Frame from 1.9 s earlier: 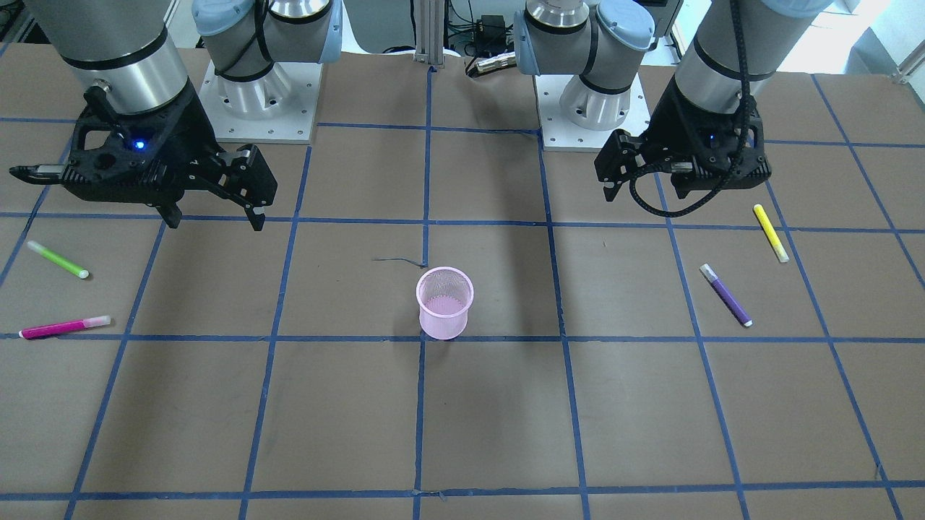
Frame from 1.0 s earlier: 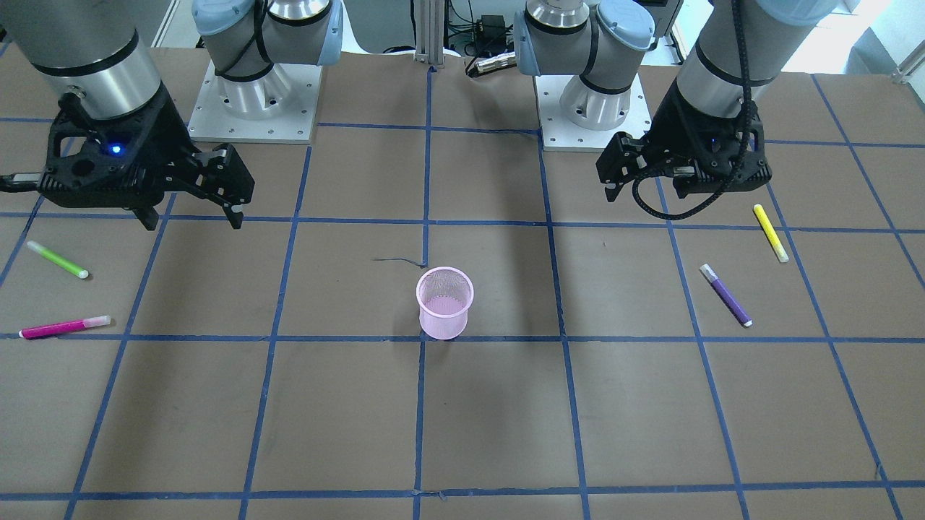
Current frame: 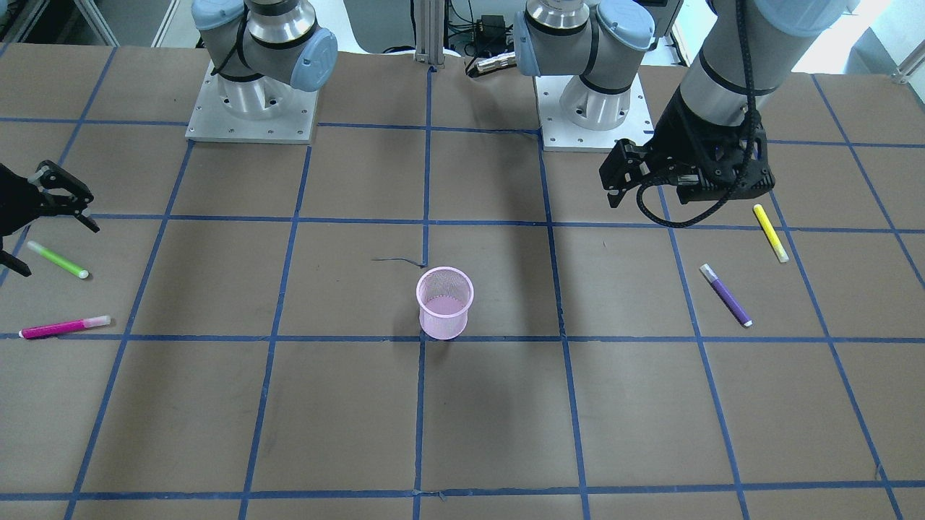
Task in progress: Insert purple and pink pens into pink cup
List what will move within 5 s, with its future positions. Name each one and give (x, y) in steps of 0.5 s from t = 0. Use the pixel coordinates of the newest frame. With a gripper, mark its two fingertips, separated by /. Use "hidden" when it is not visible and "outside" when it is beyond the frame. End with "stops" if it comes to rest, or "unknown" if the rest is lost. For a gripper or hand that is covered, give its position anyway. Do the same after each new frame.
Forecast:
purple pen: (726, 295) (726, 295) (726, 295) (726, 295) (726, 295) (726, 295) (726, 295) (729, 296) (737, 298) (744, 300) (750, 307)
robot's left gripper: (677, 200)/(614, 203) (732, 228)/(678, 241) (777, 258)/(732, 277) (794, 284)/(753, 302) (785, 301)/(745, 318) (774, 313)/(735, 330) (762, 317)/(729, 331) (751, 318)/(727, 329) (745, 322)/(734, 327) (761, 327)/(754, 330) (789, 343)/(781, 347)
robot's right gripper: (94, 230)/(31, 269) (74, 262)/(27, 312) (65, 291)/(31, 342) (51, 297)/(26, 346) (48, 304)/(28, 347) (56, 307)/(38, 344) (56, 310)/(39, 344) (59, 312)/(44, 343) (60, 312)/(46, 341) (56, 319)/(49, 333) (46, 318)/(42, 327)

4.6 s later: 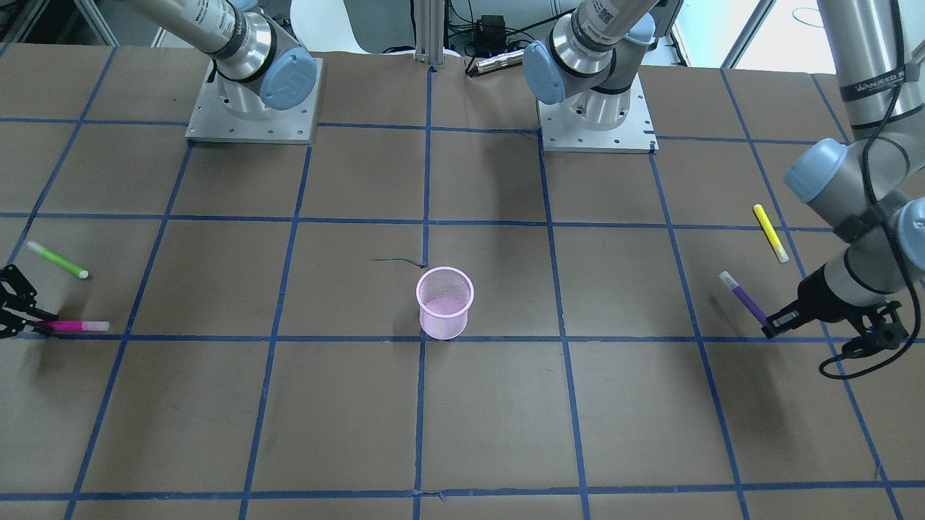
pink pen: (67, 326) (72, 320) (87, 313) (198, 296) (309, 279) (389, 270) (415, 275) (426, 281) (432, 290) (437, 299) (438, 302)
purple pen: (746, 300) (752, 310) (757, 318) (756, 318) (755, 318) (754, 318) (753, 318) (753, 318) (748, 320) (739, 323) (675, 324)
robot's left gripper: (771, 331)/(763, 334) (790, 346)/(782, 350) (789, 351)/(780, 354) (788, 353)/(779, 356) (787, 353)/(778, 356) (785, 352)/(776, 355) (783, 352)/(775, 355) (783, 352)/(774, 355) (783, 352)/(775, 355) (771, 358)/(761, 360) (695, 373)/(683, 374)
robot's right gripper: (54, 321)/(50, 331) (42, 316)/(37, 325) (62, 308)/(57, 318) (177, 276)/(172, 287) (315, 255)/(312, 264) (365, 256)/(363, 265) (404, 265)/(404, 273) (417, 272)/(419, 280) (422, 268)/(426, 286) (386, 248)/(389, 295) (303, 240)/(268, 287)

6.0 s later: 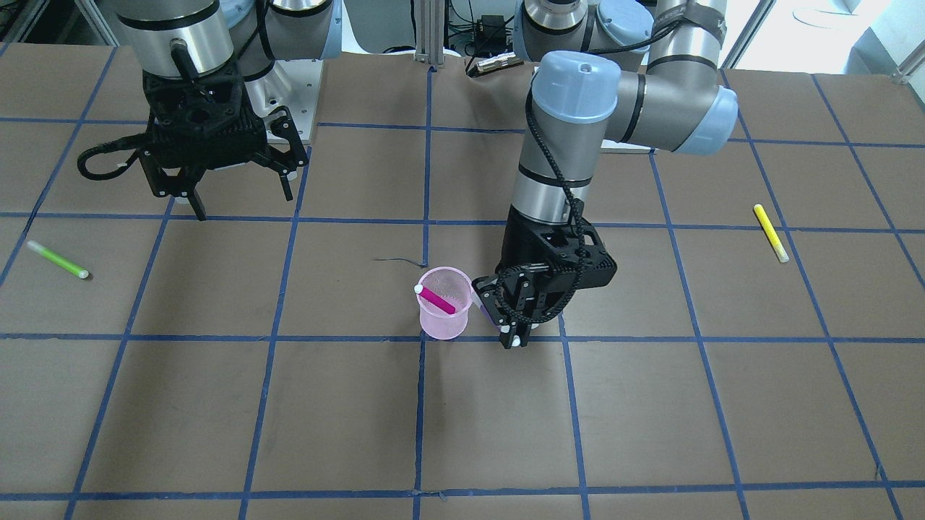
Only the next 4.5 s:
purple pen: (512, 326) (490, 316) (473, 309) (466, 307) (460, 306) (452, 306) stops
robot's left gripper: (503, 340)/(492, 342) (482, 327)/(471, 329) (476, 315)/(465, 317) (472, 314)/(461, 316) (473, 315)/(455, 317) (494, 304)/(440, 312) (544, 303)/(483, 313) (637, 277)/(569, 281) (671, 237)/(604, 237) (675, 210)/(608, 205)
robot's right gripper: (287, 198)/(208, 208) (302, 196)/(226, 202) stops

